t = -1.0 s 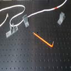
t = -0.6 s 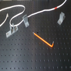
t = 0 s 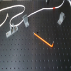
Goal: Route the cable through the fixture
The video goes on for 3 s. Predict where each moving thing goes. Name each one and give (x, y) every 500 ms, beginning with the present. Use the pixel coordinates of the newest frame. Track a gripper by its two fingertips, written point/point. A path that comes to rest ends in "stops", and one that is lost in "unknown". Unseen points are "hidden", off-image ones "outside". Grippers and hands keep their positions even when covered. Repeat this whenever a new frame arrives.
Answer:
white cable with red mark: (31, 14) (31, 14) (31, 14) (31, 12) (31, 12) stops
robot gripper: (69, 1)/(70, 1) (66, 4)/(67, 3) (65, 6)/(66, 5) (61, 10)/(62, 10) (59, 12)/(60, 11) (59, 13)/(60, 12) (55, 13)/(57, 12)

